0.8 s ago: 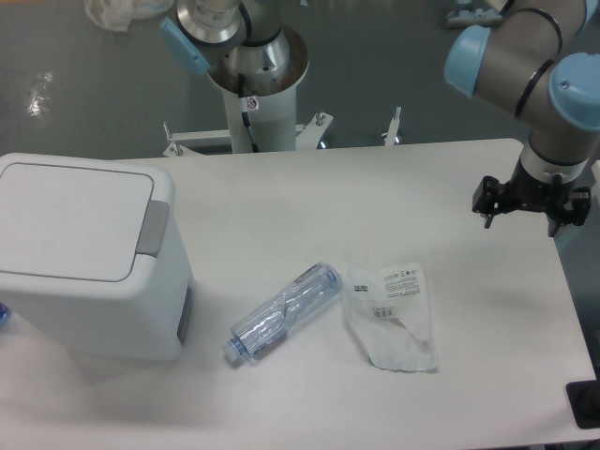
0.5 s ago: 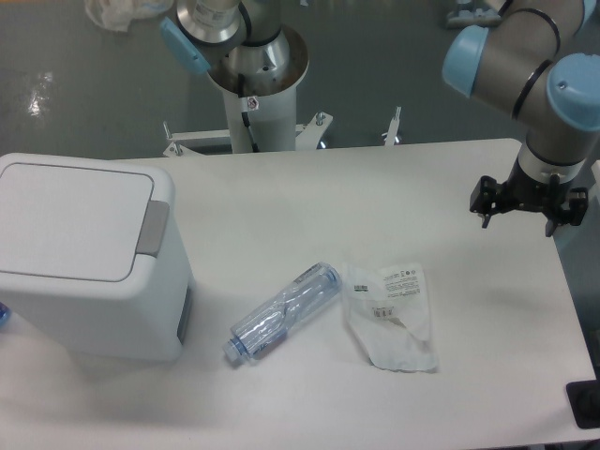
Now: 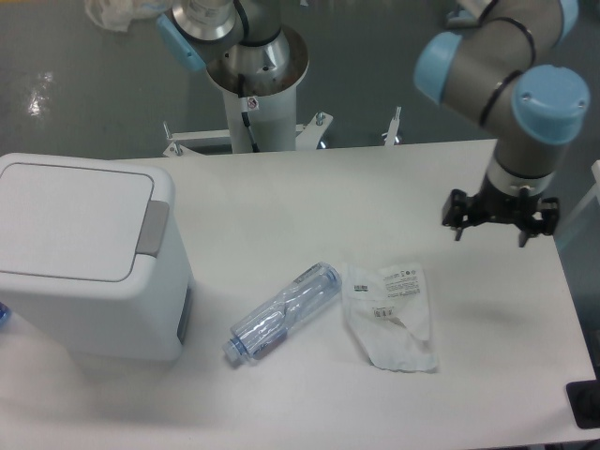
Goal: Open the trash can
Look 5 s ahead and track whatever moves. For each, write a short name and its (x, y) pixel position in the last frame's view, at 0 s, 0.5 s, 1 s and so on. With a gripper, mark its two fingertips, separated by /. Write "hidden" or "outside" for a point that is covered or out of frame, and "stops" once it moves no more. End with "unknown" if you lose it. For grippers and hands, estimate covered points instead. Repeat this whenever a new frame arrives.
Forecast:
white trash can lid: (69, 222) (69, 222) (69, 222) (69, 222) (69, 222) (69, 222) (66, 219) (54, 212) (32, 207) (10, 201) (7, 201)
gripper: (523, 248)/(464, 241) (470, 237)/(411, 241) (394, 239)/(332, 247) (315, 223)/(250, 228) (252, 231)/(183, 235) (228, 238)/(158, 241) (225, 245)/(156, 247) (225, 246)/(155, 248) (291, 222)/(214, 231) (473, 209)/(405, 224) (523, 258)/(458, 265)

